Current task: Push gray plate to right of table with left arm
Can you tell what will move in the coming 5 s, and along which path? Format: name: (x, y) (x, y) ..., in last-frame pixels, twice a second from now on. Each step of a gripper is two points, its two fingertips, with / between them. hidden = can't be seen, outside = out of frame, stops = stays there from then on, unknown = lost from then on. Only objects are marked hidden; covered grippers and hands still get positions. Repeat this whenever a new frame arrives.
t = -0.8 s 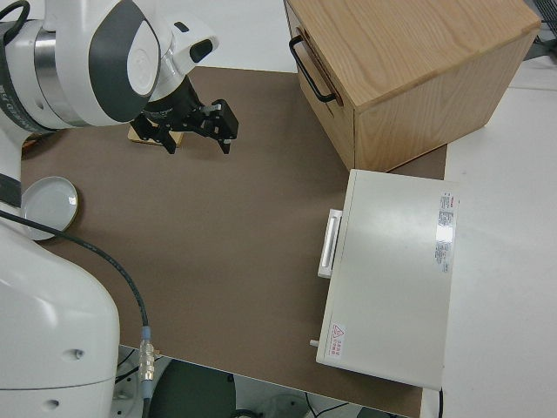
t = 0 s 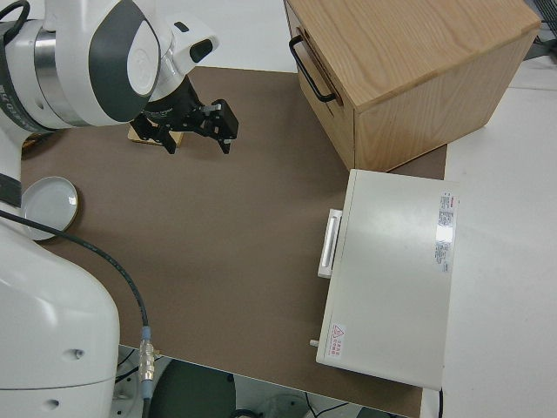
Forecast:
gray round plate: (48, 208) (48, 208) (48, 208) (48, 208) (48, 208) (48, 208) (48, 208) (49, 208) (62, 208) (85, 209) (126, 214)
left gripper: outside outside outside outside outside outside (35, 210)/(37, 205) (29, 209)/(31, 204) (37, 209)/(39, 204) (60, 211)/(62, 206) (99, 217)/(101, 212)

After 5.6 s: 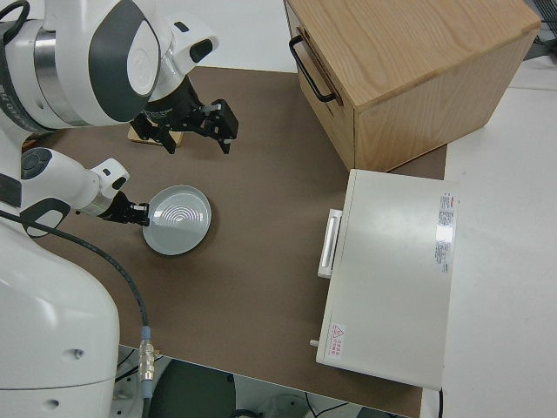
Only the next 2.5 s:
gray round plate: (177, 219) (186, 225) (195, 231) stops
left gripper: (148, 225)/(149, 219) (160, 231)/(161, 225) (172, 237)/(172, 231) (129, 217)/(131, 211) (78, 193)/(80, 187) (27, 170)/(30, 164)

